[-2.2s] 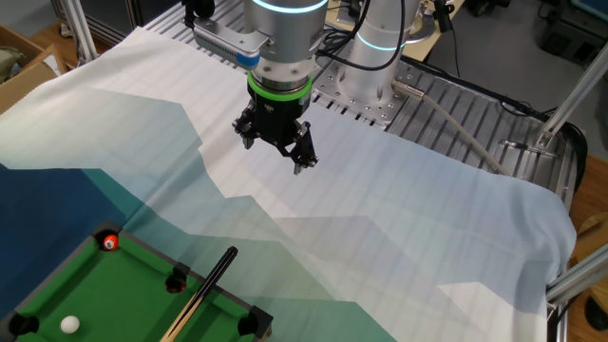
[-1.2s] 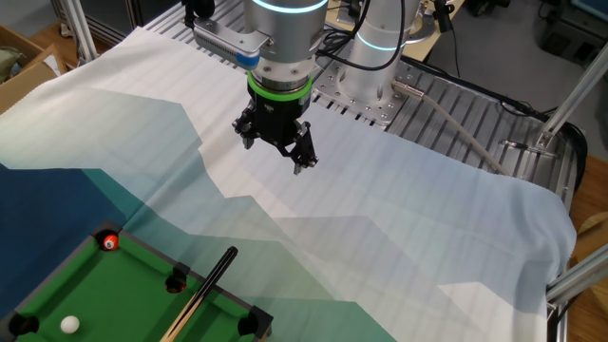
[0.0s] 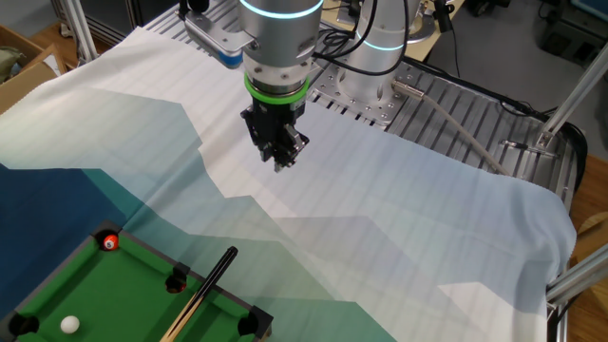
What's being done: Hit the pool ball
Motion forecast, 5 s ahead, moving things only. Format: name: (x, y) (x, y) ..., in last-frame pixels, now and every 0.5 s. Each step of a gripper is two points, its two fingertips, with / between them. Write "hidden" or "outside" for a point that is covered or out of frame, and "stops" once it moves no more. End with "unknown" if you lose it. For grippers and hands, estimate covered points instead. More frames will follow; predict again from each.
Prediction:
gripper: (282, 169)/(267, 157) (274, 163)/(274, 163) (273, 168)/(273, 168) (264, 174)/(264, 174) (254, 185)/(254, 185) (249, 202)/(249, 202) (238, 214)/(238, 214) (240, 227)/(240, 227) (244, 231)/(244, 231) stops

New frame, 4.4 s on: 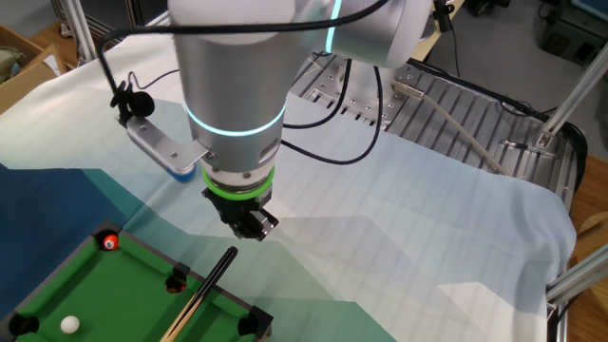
gripper: (243, 234)/(243, 234) (245, 230)/(245, 230) (243, 232)/(243, 232) (242, 233)/(242, 233) (232, 240)/(232, 240) (227, 252)/(227, 252) (228, 254)/(223, 251) (235, 262)/(217, 249) (235, 267)/(217, 254) (228, 267)/(219, 261) (231, 270)/(214, 257)

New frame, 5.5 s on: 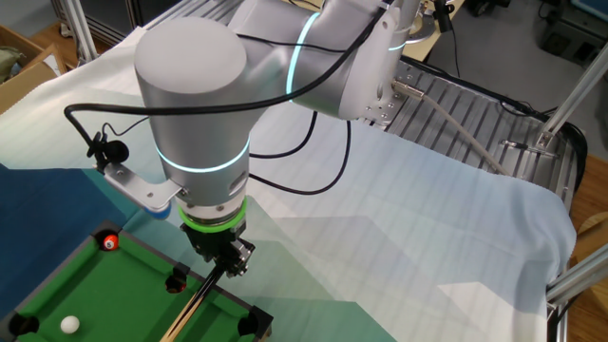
wooden pool cue with black handle: (197, 297) (196, 297) (194, 297) (188, 297) (184, 294) (174, 292) (166, 286) (186, 283) (195, 280) stops
gripper: (232, 273)/(215, 261) (228, 270)/(220, 265) (228, 269)/(221, 264) (229, 264)/(223, 258) (248, 252)/(242, 246) (251, 253)/(246, 245) (273, 246)/(269, 238) (286, 256)/(283, 248) stops

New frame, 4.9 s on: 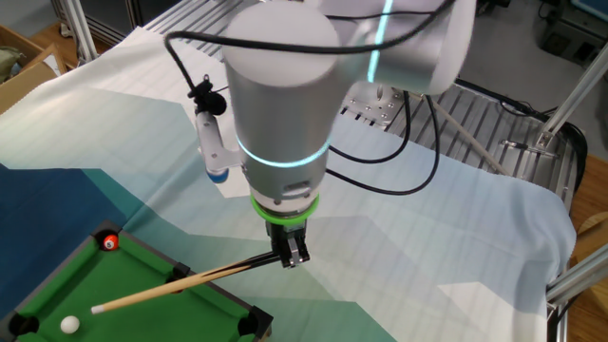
gripper: (289, 258)/(286, 250) (289, 259)/(286, 250) (289, 260)/(286, 252) (290, 251)/(287, 243) (290, 255)/(287, 247) (291, 262)/(288, 253) (295, 261)/(293, 252) (292, 267)/(289, 259) (290, 272)/(288, 263) (286, 276)/(283, 267) (286, 276)/(284, 268)

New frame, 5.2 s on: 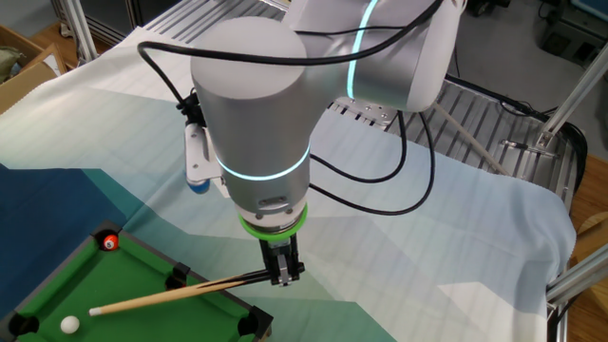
wooden pool cue with black handle: (198, 290) (205, 291) (209, 294) (210, 300) (207, 303) (206, 308) (206, 315) (204, 317) (202, 318) (199, 319) (190, 326)
gripper: (286, 277)/(284, 268) (300, 276)/(298, 267) (300, 283)/(298, 274) (302, 296)/(301, 287) (298, 302)/(297, 292) (303, 306)/(302, 297) (297, 317)/(296, 307) (296, 317)/(295, 307) (294, 318)/(293, 309) (291, 322)/(291, 312) (281, 321)/(281, 312)

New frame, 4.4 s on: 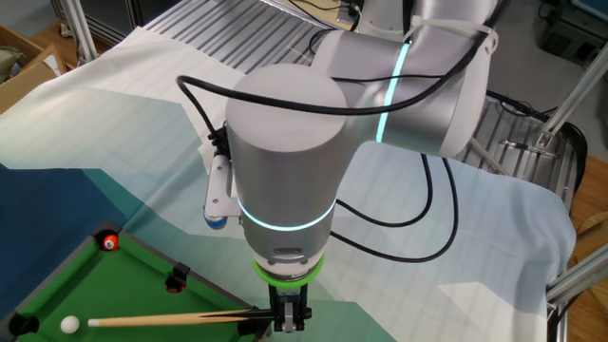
wooden pool cue with black handle: (200, 318) (191, 324) (182, 330) (187, 327) (198, 319) (218, 318) (247, 318) (261, 309) (260, 295) (253, 288) (252, 287)
white cue ball: (69, 325) (59, 325) (49, 325) stops
gripper: (292, 321)/(291, 312) (287, 322)/(286, 312) (262, 323)/(260, 313) (293, 320)/(292, 310) (293, 323)/(293, 313) (293, 321)/(292, 311) (308, 316)/(305, 306) (337, 275)/(332, 266) (337, 252)/(331, 244) (326, 241)/(320, 234) (319, 242)/(313, 234)

